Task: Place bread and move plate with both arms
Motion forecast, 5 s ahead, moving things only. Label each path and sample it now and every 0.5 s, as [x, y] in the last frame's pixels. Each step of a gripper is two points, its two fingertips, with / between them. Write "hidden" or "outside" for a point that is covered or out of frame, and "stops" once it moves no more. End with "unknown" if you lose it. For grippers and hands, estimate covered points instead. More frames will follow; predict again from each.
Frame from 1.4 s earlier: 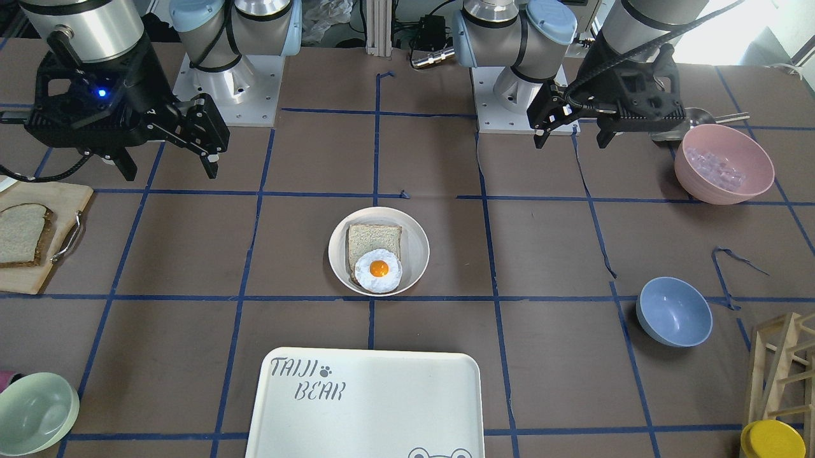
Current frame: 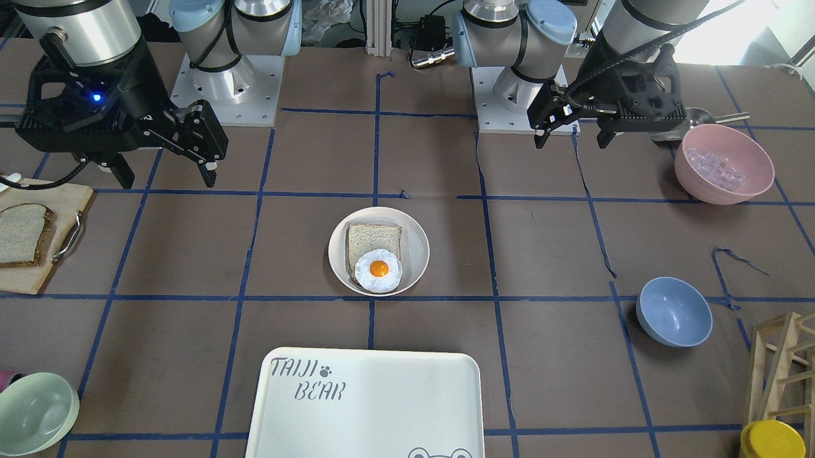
robot's right gripper: [209, 181]/[135, 183] [208, 185]/[135, 186] [187, 184]/[115, 182] [192, 175]/[119, 173] [206, 181]/[135, 179] [109, 207]/[47, 197] [42, 216]/outside [58, 230]/[14, 224] [57, 229]/[26, 227] [55, 228]/[32, 227] [52, 228]/[38, 227]

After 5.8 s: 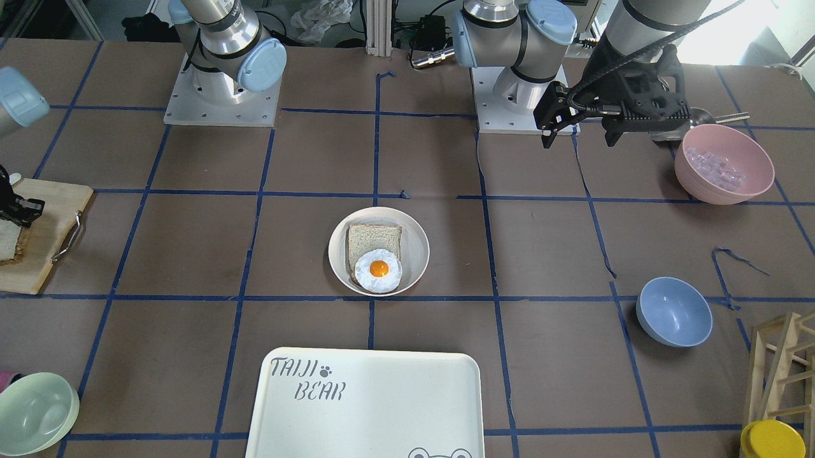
plain bread slice: [4, 238] [86, 255] [167, 272] [240, 271] [307, 262] [371, 253] stops
robot's left gripper: [605, 142]/[547, 144] [605, 142]/[547, 144] [604, 142]/[546, 145] [603, 144]/[545, 146] [602, 145]/[545, 147] [602, 145]/[545, 147] [603, 145]/[546, 148] [610, 146]/[552, 150] [611, 150]/[553, 154] [596, 171]/[540, 175] [541, 216]/[489, 216]
robot's right gripper: [28, 223]/[25, 223] [31, 228]/[27, 227] [153, 246]/[150, 246] [312, 236]/[310, 236] [381, 236]/[378, 235] [394, 234]/[391, 234] [391, 232]/[388, 232] [405, 232]/[386, 229] [392, 237]/[341, 234] [263, 225]/[201, 224] [226, 194]/[155, 194]

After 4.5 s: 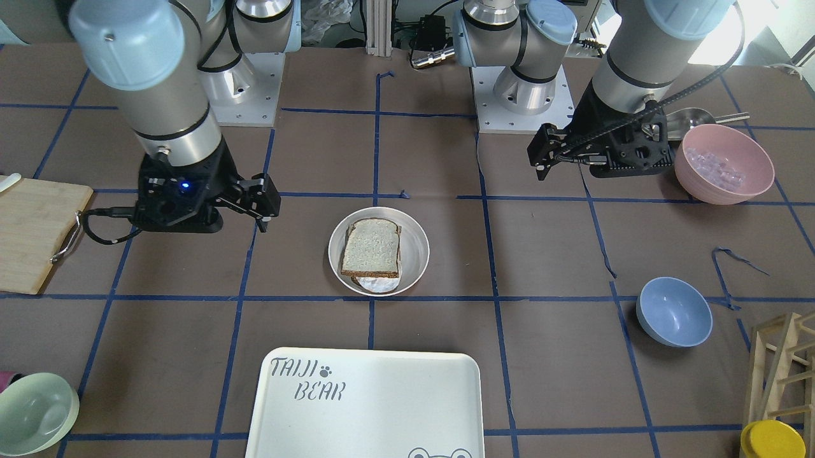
plain bread slice: [371, 248] [371, 248] [371, 248] [371, 248] [371, 248] [371, 248] [367, 254] [362, 262] [358, 277] [357, 327] [355, 377]
round white plate: [378, 251] [378, 251] [378, 251] [378, 251] [378, 251] [378, 251] [376, 256] [373, 263] [371, 276] [371, 324] [372, 372]
bread slice with fried egg: [374, 257] [374, 257] [374, 257] [374, 257] [374, 257] [374, 257] [372, 263] [368, 270] [366, 284] [366, 334] [367, 383]
robot's left gripper: [597, 171]/[541, 175] [541, 216]/[490, 216] [503, 238]/[455, 235] [467, 255]/[423, 250] [450, 250]/[417, 246] [443, 251]/[414, 247] [427, 250]/[422, 250] [420, 256]/[417, 255] [422, 265]/[420, 265] [440, 305]/[438, 305] [430, 356]/[428, 356]
robot's right gripper: [264, 225]/[202, 224] [226, 194]/[155, 195] [213, 187]/[138, 190] [209, 188]/[134, 190] [209, 189]/[133, 191] stops

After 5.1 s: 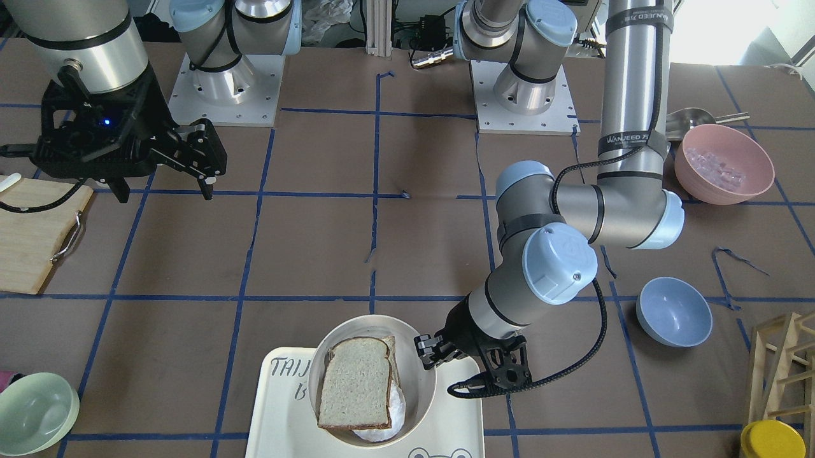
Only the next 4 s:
plain bread slice: [355, 384] [352, 398] [348, 412] [346, 421] stops
round white plate: [372, 379] [366, 392] [361, 404] [358, 412] stops
bread slice with fried egg: [367, 391] [361, 404] [356, 417] [353, 425] stops
robot's left gripper: [428, 363]/[425, 363] [414, 398]/[412, 398] [414, 403]/[409, 404] [440, 396]/[407, 405] [498, 356]/[446, 362] [524, 269]/[470, 274] [556, 198]/[501, 203] [571, 168]/[515, 168] [574, 161]/[519, 161]

